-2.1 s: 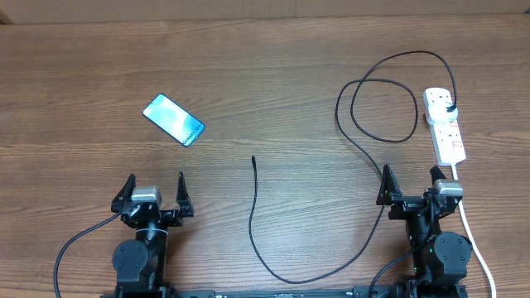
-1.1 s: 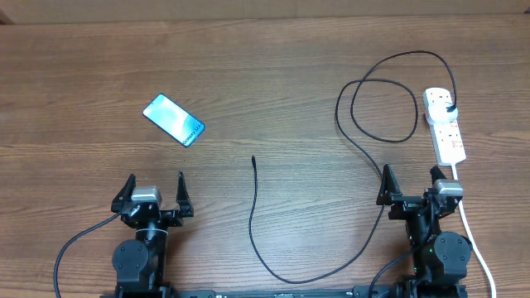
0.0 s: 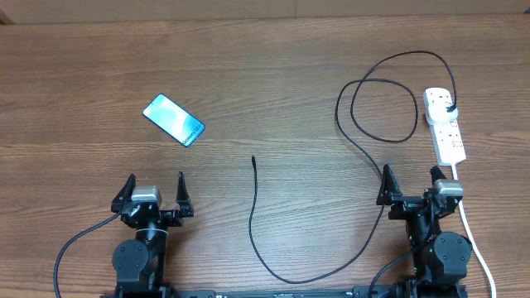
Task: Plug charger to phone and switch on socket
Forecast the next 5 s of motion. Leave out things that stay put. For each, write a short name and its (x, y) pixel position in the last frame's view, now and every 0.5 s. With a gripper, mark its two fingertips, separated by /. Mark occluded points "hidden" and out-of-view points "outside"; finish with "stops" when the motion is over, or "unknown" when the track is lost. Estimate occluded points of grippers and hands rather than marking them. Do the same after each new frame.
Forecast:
robot's left gripper: (135, 177)/(180, 174) (135, 177)/(180, 174) (135, 177)/(180, 174) (136, 177)/(181, 175) (130, 176)/(178, 174) (125, 157)/(174, 154) (114, 120)/(165, 114) (114, 102)/(166, 96) (112, 93)/(161, 77) (108, 96)/(147, 64) (127, 110)/(159, 81)

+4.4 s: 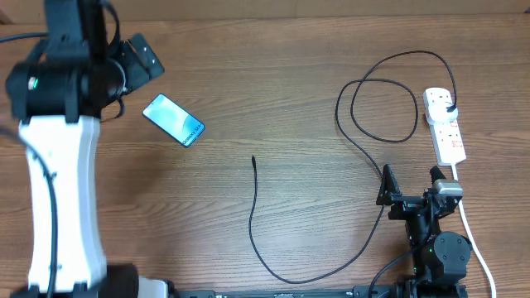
robot's left gripper: (105, 92)/(148, 62) (123, 107)/(156, 77) (138, 120)/(168, 95) (151, 114)/(179, 89) (158, 121)/(184, 96) (158, 121)/(182, 95) (158, 123)/(182, 97) (157, 125)/(182, 101) (161, 128)/(184, 104) (162, 134)/(186, 110) (162, 137)/(185, 112)

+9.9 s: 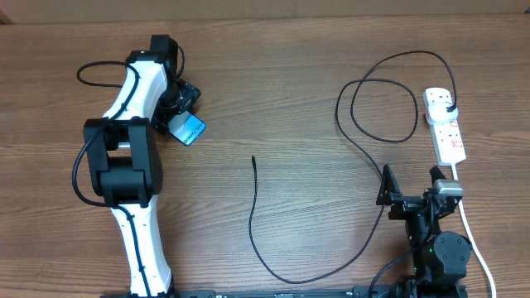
blue-screen smartphone: (175, 119) (176, 118) (176, 118) (177, 118) (177, 118) (177, 118) (177, 118) (181, 115) (185, 113) (191, 110) (203, 105)
robot's left gripper: (167, 134)/(190, 108) (168, 132)/(189, 109) (169, 132)/(188, 110) (170, 130)/(187, 111) (170, 130)/(187, 111) (170, 130)/(187, 111) (170, 129)/(187, 111) (175, 125)/(192, 107) (176, 123)/(193, 104) (186, 120)/(202, 100) (194, 114)/(211, 92)

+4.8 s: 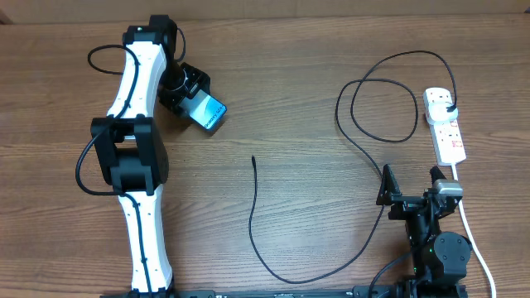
blue-screen smartphone: (198, 106) (212, 103) (226, 100) (237, 97) (240, 92) (242, 86) (243, 84) (243, 84) (243, 84) (239, 95) (229, 109)
robot's left gripper: (191, 115)/(207, 94) (205, 113)/(221, 90) (225, 115)/(238, 88) (235, 108)/(245, 78) (238, 103)/(246, 73) (242, 97)/(247, 66) (242, 97)/(247, 66) (242, 97)/(247, 66) (242, 97)/(247, 66) (237, 106)/(245, 76) (221, 123)/(237, 99)

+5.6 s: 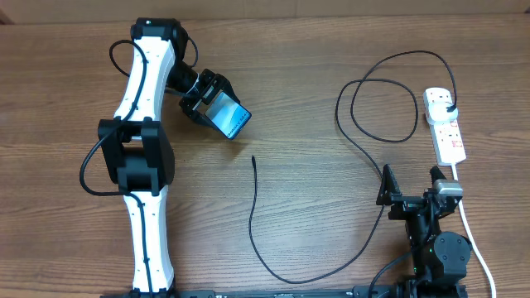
blue-screen smartphone: (227, 114) (227, 114) (227, 114) (227, 114) (227, 114) (238, 116) (258, 121) (273, 124) (289, 127) (301, 130) (304, 130)
robot's left gripper: (220, 126)/(238, 104) (220, 126)/(237, 104) (220, 126)/(238, 104) (220, 126)/(238, 103) (220, 126)/(238, 103) (230, 126)/(247, 103) (252, 133)/(268, 110) (281, 140)/(298, 117) (293, 140)/(309, 116) (300, 142)/(317, 118) (302, 141)/(319, 117)
robot's right gripper: (388, 167)/(431, 168) (379, 168)/(421, 165) (386, 163)/(428, 161) (384, 134)/(424, 139) (345, 92)/(364, 103) (320, 101)/(332, 128) (289, 117)/(312, 139) (289, 120)/(316, 141) (293, 124)/(318, 143) (301, 128)/(316, 140) (303, 129)/(316, 139)

